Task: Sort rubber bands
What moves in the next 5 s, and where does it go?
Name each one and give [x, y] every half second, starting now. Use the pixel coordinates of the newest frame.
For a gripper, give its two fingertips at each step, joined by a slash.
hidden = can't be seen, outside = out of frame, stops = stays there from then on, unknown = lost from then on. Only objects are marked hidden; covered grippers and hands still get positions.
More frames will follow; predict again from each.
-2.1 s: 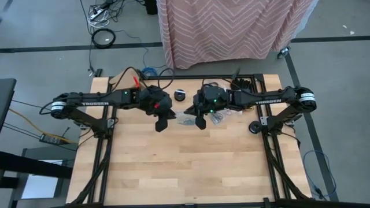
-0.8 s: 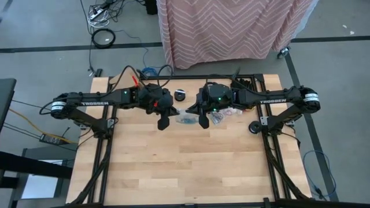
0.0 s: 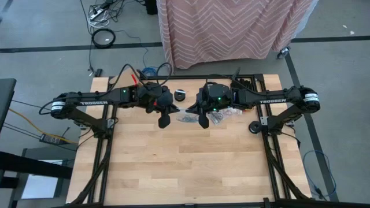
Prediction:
clear plastic bag of blue-green rubber bands: [187, 116] [188, 116] [189, 116] [188, 116] [185, 115] [179, 113] [171, 110] [181, 107] [205, 104] [211, 104] [209, 104]
robot's left gripper: [179, 110]/[179, 111] [179, 111]/[179, 111] [182, 111]/[182, 111] [184, 112]/[184, 112] [182, 111]/[182, 111] [174, 107]/[174, 107] [164, 101]/[164, 101] [158, 101]/[159, 104] [156, 102]/[156, 107] [153, 101]/[154, 106] [145, 90]/[146, 95]
robot's right gripper: [186, 111]/[186, 111] [184, 112]/[184, 110] [184, 111]/[183, 106] [184, 109]/[184, 108] [185, 109]/[185, 109] [185, 109]/[185, 109] [186, 110]/[186, 109] [191, 103]/[191, 103] [212, 97]/[212, 97] [226, 93]/[228, 92] [215, 78]/[217, 75]

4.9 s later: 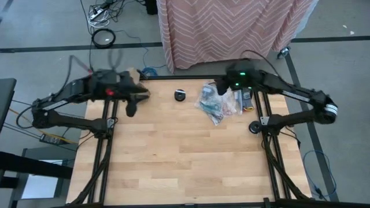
robot's left gripper: [149, 92]/[150, 97] [133, 89]/[133, 93] [136, 99]/[136, 102] [139, 105]/[140, 108] [144, 108]/[145, 111] stops
robot's right gripper: [215, 81]/[218, 79] [240, 75]/[240, 72] [245, 85]/[245, 83] [242, 93]/[242, 91] [235, 99]/[235, 97] [233, 108]/[232, 107] [231, 114]/[231, 113] stops

